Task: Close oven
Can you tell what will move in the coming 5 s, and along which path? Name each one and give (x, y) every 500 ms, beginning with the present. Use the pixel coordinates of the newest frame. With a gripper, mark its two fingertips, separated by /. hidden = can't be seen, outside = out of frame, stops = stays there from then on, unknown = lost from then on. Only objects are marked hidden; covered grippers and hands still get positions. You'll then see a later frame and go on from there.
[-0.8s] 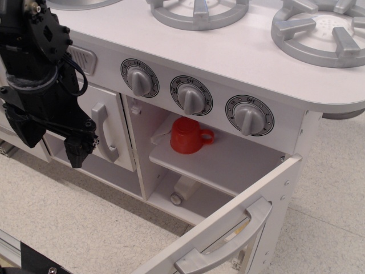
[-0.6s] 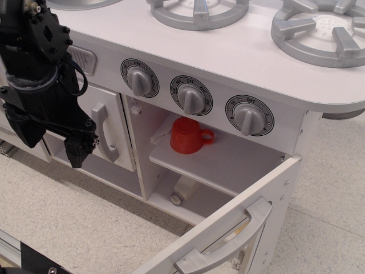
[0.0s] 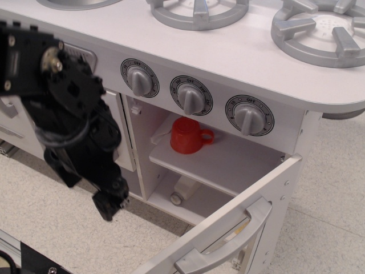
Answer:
white oven door with window and gray handle: (213, 265) (213, 265) (213, 265) (206, 257) (198, 239) (192, 225) (192, 224) (192, 223) (193, 210) (196, 195) (199, 186)
black robot gripper: (70, 187)/(108, 221) (109, 235)/(144, 270) (127, 261)/(160, 273) (112, 235)/(148, 269) (105, 210)/(143, 244) (101, 192)/(140, 226) (102, 207)/(141, 236) (103, 221)/(143, 245) (111, 201)/(150, 222) (123, 177)/(162, 193) (132, 164)/(171, 178)

